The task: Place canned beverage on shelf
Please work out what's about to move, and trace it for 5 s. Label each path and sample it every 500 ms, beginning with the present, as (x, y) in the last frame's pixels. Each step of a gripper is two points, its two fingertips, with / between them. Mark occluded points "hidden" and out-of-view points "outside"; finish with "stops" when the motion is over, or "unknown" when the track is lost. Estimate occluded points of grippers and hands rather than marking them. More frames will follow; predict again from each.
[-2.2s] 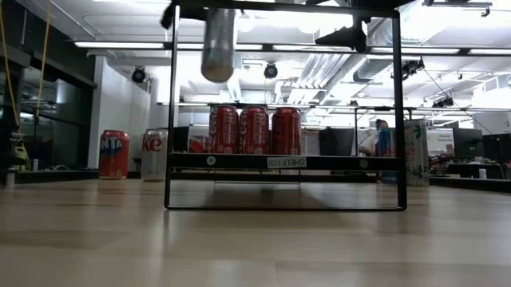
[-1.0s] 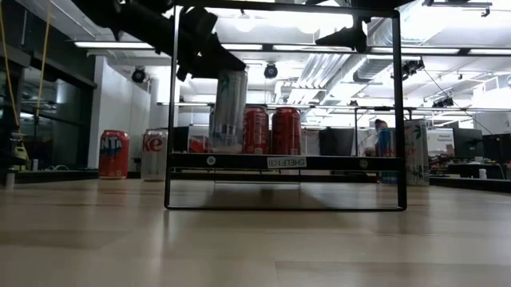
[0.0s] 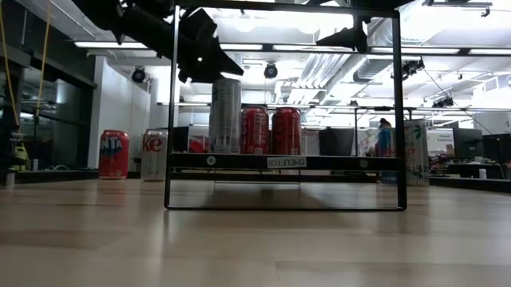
robot's left gripper: (232, 81)/(241, 73) (219, 3)/outside outside outside outside outside outside (182, 6)/(182, 6) stops
robot's right gripper: (306, 8)/(315, 42) (305, 9)/(316, 44) (263, 19)/(267, 51) (239, 101)/(239, 101) (233, 107)/(233, 107) (235, 108)/(235, 108) (228, 102)/(228, 102) (227, 98)/(227, 98) (227, 95)/(227, 95) (264, 72)/(264, 72) (350, 62)/(350, 62)

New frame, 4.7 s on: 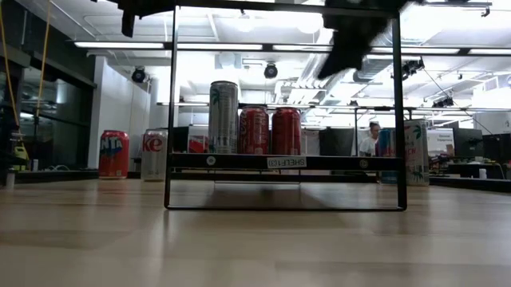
slim Celsius Peach Vibe can: (415, 152) (415, 152) (415, 152) (415, 152) (415, 152) (415, 152) (415, 152) (415, 152) (415, 152) (417, 152) (423, 138)
robot's left gripper: (182, 5)/(182, 5) (182, 5)/(182, 5) (183, 3)/(183, 2) (183, 1)/(183, 1) (183, 1)/(183, 1) (183, 0)/(183, 0) outside outside outside outside outside
robot's right gripper: (317, 78)/(317, 78) (353, 55)/(355, 58) (367, 97)/(396, 96) (381, 117)/(414, 114) (380, 110)/(413, 109) (391, 117)/(427, 115) (394, 123)/(430, 119) (395, 127)/(431, 123) (394, 134)/(430, 129) (405, 134)/(428, 130) (409, 121)/(432, 116)

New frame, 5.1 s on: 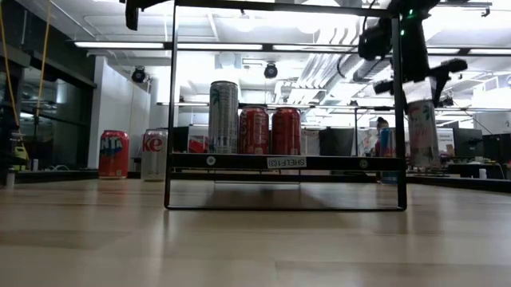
slim Celsius Peach Vibe can: (424, 134) (398, 84) (370, 53) (312, 42) (285, 81) (281, 110) (278, 109) stops
robot's right gripper: (409, 114)/(432, 109) (390, 64)/(411, 62) (365, 30)/(384, 33) outside/(330, 9) (278, 60)/(287, 72) (269, 77)/(279, 84) (265, 76)/(277, 84) (263, 72)/(274, 83) (257, 46)/(262, 64) (259, 12)/(249, 29) (283, 53)/(250, 57)

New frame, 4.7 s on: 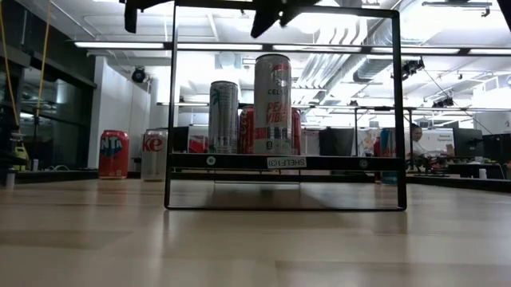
slim Celsius Peach Vibe can: (273, 108) (274, 108) (275, 108) (282, 110) (291, 114) (289, 116) (287, 117) stops
robot's right gripper: (280, 27)/(254, 38) (284, 62)/(249, 66) (287, 79)/(255, 82) (281, 81)/(261, 83) (290, 88)/(293, 94) (277, 89)/(292, 95) (274, 87)/(291, 95) (269, 84)/(287, 94) (265, 82)/(283, 93) (260, 66)/(273, 80) (276, 59)/(268, 69)

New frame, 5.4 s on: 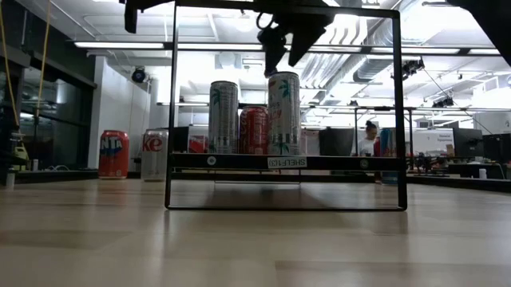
robot's right gripper: (289, 66)/(268, 74) (293, 86)/(269, 94) (282, 88)/(273, 93) (274, 92)/(273, 96) (272, 91)/(270, 96) (269, 88)/(267, 94) (263, 85)/(261, 92) (263, 66)/(260, 72) (333, 37)/(318, 55) (318, 82)/(319, 84) (292, 96)/(292, 96)

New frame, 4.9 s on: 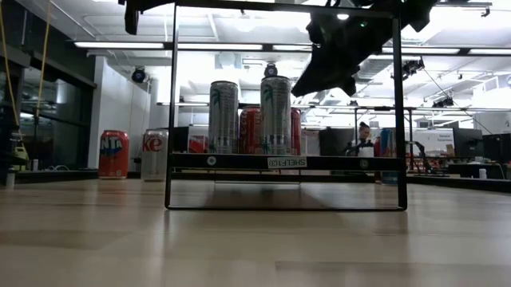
slim Celsius Peach Vibe can: (275, 120) (275, 120) (275, 120) (275, 120) (275, 120) (268, 121) (263, 122) (259, 122) (255, 122) stops
robot's right gripper: (293, 95)/(293, 95) (291, 108)/(291, 108) (289, 108)/(289, 108) (287, 106)/(287, 106) (287, 107)/(287, 107) (281, 99)/(281, 99) (271, 107)/(271, 107) (280, 114)/(280, 114) (271, 116)/(271, 116) (266, 109)/(266, 109) (300, 62)/(300, 62)

